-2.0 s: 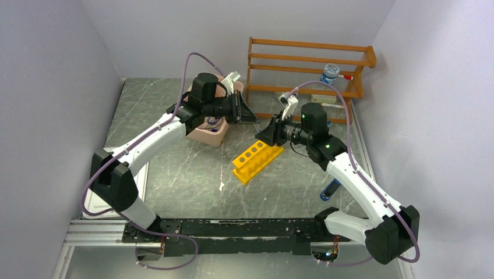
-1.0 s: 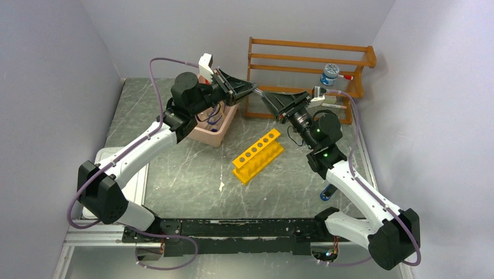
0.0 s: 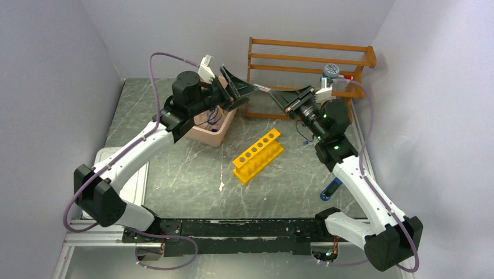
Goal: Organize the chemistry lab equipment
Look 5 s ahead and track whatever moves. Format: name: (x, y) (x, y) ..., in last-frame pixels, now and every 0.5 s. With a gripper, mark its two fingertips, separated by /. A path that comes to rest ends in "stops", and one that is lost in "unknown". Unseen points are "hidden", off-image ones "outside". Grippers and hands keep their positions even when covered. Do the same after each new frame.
small blue-capped tube: (263, 89) hidden hidden hidden hidden hidden hidden (316, 134) hidden hidden hidden
robot's left gripper: (248, 98)/(257, 88) (212, 112)/(228, 114) (210, 120)/(226, 124) (218, 115)/(234, 119) (218, 108)/(235, 113) (218, 109)/(235, 114) (218, 109)/(235, 114) stops
robot's right gripper: (271, 91)/(271, 92) (299, 125)/(301, 126) (321, 127)/(324, 128) (318, 125)/(321, 125) (318, 122)/(320, 123) (317, 130)/(319, 131) (316, 131)/(319, 132) (312, 130)/(322, 134) (306, 128)/(318, 134) (294, 139)/(304, 146) (297, 141)/(303, 145)

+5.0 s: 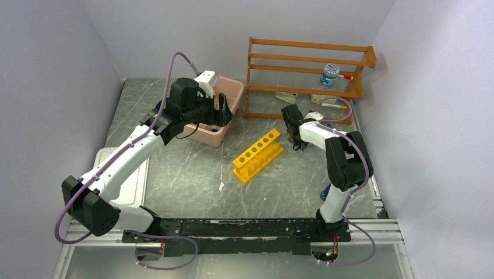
small blue-capped tube: hidden hidden hidden (282, 119) (278, 118) (276, 118) (272, 124) (267, 131) (266, 134) (273, 129) hidden
robot's left gripper: (216, 112)/(233, 116) (216, 112)/(233, 116) (234, 121)/(247, 124) (270, 136)/(278, 136) (275, 134)/(279, 133) (275, 132)/(275, 132) (265, 137)/(266, 138) (262, 141)/(262, 142) (261, 144)/(261, 144) (255, 139)/(262, 150) (250, 136)/(259, 145)
robot's right gripper: (297, 142)/(303, 146) (299, 144)/(300, 145) (291, 134)/(293, 135) (280, 118)/(281, 119) (277, 121)/(278, 122) (277, 112)/(283, 119) (275, 117)/(281, 121) (270, 125)/(275, 129) (269, 128)/(273, 130) (279, 127)/(280, 128) (318, 128)/(321, 129)

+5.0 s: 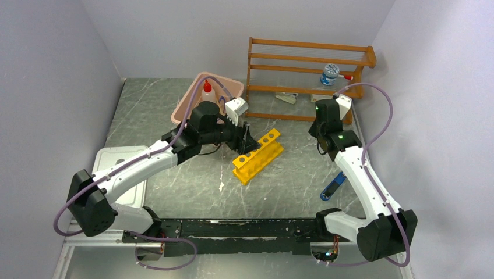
yellow test tube rack: (258, 156) (258, 156) (258, 156) (258, 156) (258, 156) (258, 156) (258, 156) (258, 156) (258, 156) (263, 164) (266, 168)
robot's left gripper: (250, 136)/(260, 146) (246, 137)/(256, 146) (247, 139)/(257, 147) (247, 139)/(257, 147) (247, 139)/(257, 147) (247, 139)/(257, 147) (246, 139)/(257, 146) (231, 141)/(244, 148) (227, 144)/(240, 149) (225, 145)/(238, 150) (243, 137)/(254, 142)
robot's right gripper: (317, 127)/(319, 128) (325, 128)/(327, 129) (325, 128)/(327, 130) (323, 130)/(325, 131) (322, 131)/(324, 132) (319, 131)/(325, 133) (319, 122)/(329, 126) (286, 129)/(300, 134) (257, 128)/(276, 131) (270, 138)/(290, 139) (280, 146)/(299, 149)

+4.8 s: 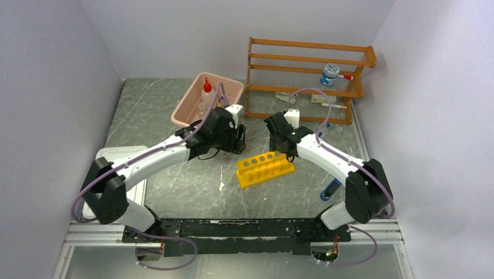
long glass test tube: (267, 129) (267, 129) (267, 129) (265, 129) (265, 126) (266, 128) (263, 134) (259, 132) (258, 123) (257, 122) (254, 118)
robot's left gripper: (233, 143)/(245, 147) (253, 135)/(264, 142) (252, 141)/(261, 148) (255, 144)/(257, 146) (260, 132)/(262, 133) (258, 140)/(261, 142) (257, 140)/(260, 142) (243, 122)/(256, 125) (240, 129)/(250, 127) (247, 126)/(251, 125) (244, 124)/(246, 123)
robot's right gripper: (278, 146)/(297, 148) (284, 138)/(301, 144) (286, 138)/(302, 146) (285, 138)/(301, 145) (280, 131)/(295, 139) (270, 119)/(282, 129) (265, 122)/(268, 125) (267, 115)/(268, 118) (268, 105)/(268, 109) (268, 108)/(268, 111) (268, 107)/(267, 115)

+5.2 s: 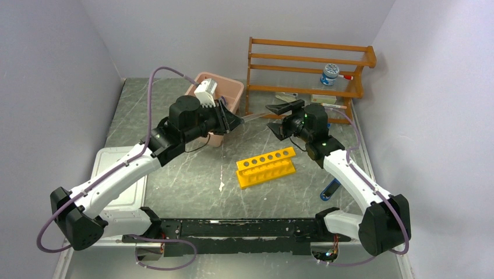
long glass test tube: (252, 116) (237, 143) (237, 152) (242, 157) (244, 159) (245, 161) (245, 161) (245, 161) (245, 161) (245, 161) (249, 160)
robot's left gripper: (240, 120)/(243, 120) (225, 138)/(228, 139) (233, 152)/(236, 154) (237, 151)/(241, 153) (242, 156)/(245, 158) (243, 157)/(246, 159) (244, 157)/(247, 160) (243, 151)/(255, 160) (219, 126)/(236, 131) (214, 169)/(222, 169) (228, 166)/(233, 167)
robot's right gripper: (267, 106)/(269, 123) (281, 131)/(293, 143) (286, 140)/(301, 148) (286, 145)/(301, 153) (287, 149)/(302, 156) (288, 154)/(302, 160) (289, 155)/(303, 162) (288, 156)/(303, 163) (282, 164)/(298, 170) (282, 167)/(291, 171) (291, 158)/(295, 159)

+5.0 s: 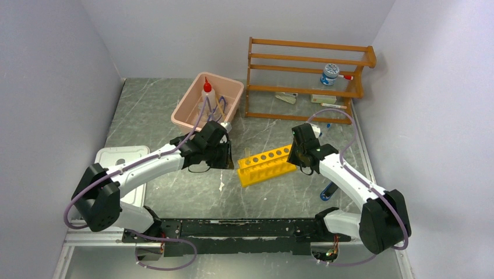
yellow test tube rack: (267, 165) (272, 158) stops
white plastic lid: (117, 182) (117, 182) (117, 182) (123, 179) (130, 175) (143, 168) (147, 168) (146, 168) (150, 166) (156, 165) (158, 166)
robot's left gripper: (228, 167)/(233, 167) (224, 156)/(230, 156) (174, 147)/(183, 144) (139, 162)/(158, 153) (144, 170)/(161, 160) (162, 153)/(165, 151) (165, 158)/(173, 154) (169, 156)/(170, 156) (168, 149)/(169, 148) (173, 150)/(174, 149) (177, 151)/(177, 151)
robot's right gripper: (290, 159)/(295, 160) (295, 143)/(299, 144) (294, 124)/(304, 128) (289, 119)/(301, 124) (287, 120)/(298, 125) (287, 121)/(298, 125) (287, 120)/(297, 125) (281, 120)/(292, 125) (235, 127)/(250, 127) (182, 167)/(199, 160) (174, 172)/(185, 168)

